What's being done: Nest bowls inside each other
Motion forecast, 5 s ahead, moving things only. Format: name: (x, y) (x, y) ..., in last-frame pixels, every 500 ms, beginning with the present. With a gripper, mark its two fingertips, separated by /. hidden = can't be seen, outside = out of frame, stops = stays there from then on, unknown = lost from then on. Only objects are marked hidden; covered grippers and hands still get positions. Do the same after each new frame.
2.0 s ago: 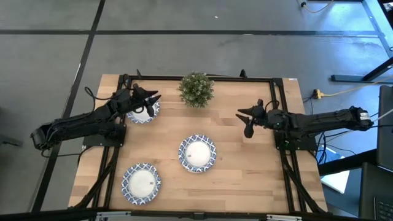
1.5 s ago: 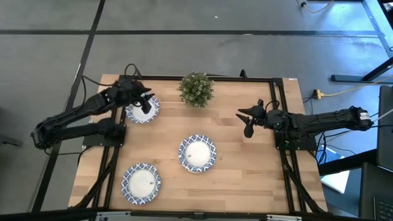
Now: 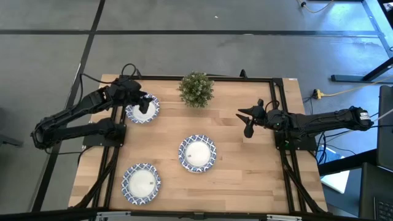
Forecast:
blue-patterned white bowl: (142, 109) (142, 109) (142, 109) (142, 109) (142, 109) (142, 109) (142, 109) (142, 109) (142, 110) (150, 113) (157, 116)
robot's left gripper: (147, 94)/(152, 99) (146, 107)/(151, 112) (148, 115)/(153, 121) (147, 117)/(153, 123) (148, 118)/(152, 123) (149, 118)/(152, 122) (148, 118)/(151, 122) (150, 119)/(150, 120) (150, 122)/(151, 122) (152, 121)/(153, 121) (156, 116)/(156, 117)

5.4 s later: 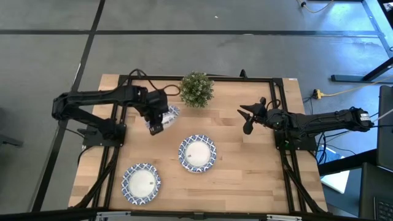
blue-patterned white bowl: (163, 118) (179, 132) (189, 138) (197, 148) stops
robot's left gripper: (161, 125)/(161, 126) (173, 141)/(173, 141) (185, 147)/(185, 147) (192, 160)/(192, 160) (193, 158)/(193, 162) (182, 155)/(182, 162) (173, 150)/(174, 157) (159, 158)/(160, 165) (142, 160)/(142, 166) stops
robot's right gripper: (238, 110)/(240, 106) (238, 110)/(240, 106) (237, 113)/(239, 110) (238, 117)/(240, 113) (238, 117)/(239, 113) (238, 117)/(239, 113) (237, 118)/(239, 114) (237, 118)/(239, 114) stops

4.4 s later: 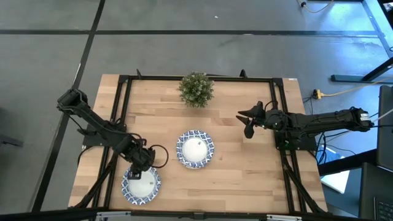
blue-patterned white bowl: (141, 184) (141, 184) (141, 184) (141, 184) (141, 184) (143, 182) (147, 179) (179, 155) (196, 147) (196, 150) (195, 150)
robot's left gripper: (144, 160)/(143, 167) (144, 162)/(143, 168) (144, 161)/(143, 167) (147, 161)/(147, 167) (147, 162)/(147, 166) (146, 165)/(146, 166) (150, 161)/(150, 161) (174, 139)/(174, 139) (188, 132)/(188, 132) (187, 136)/(188, 136) (188, 129)/(190, 131)

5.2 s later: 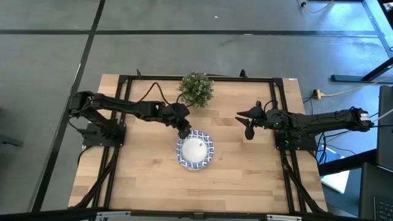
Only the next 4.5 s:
robot's left gripper: (189, 123)/(191, 126) (183, 99)/(185, 103) (165, 92)/(168, 96) (158, 91)/(160, 94) stops
robot's right gripper: (235, 118)/(237, 114) (236, 112)/(237, 108) (242, 99)/(244, 95) (244, 91)/(246, 87) stops

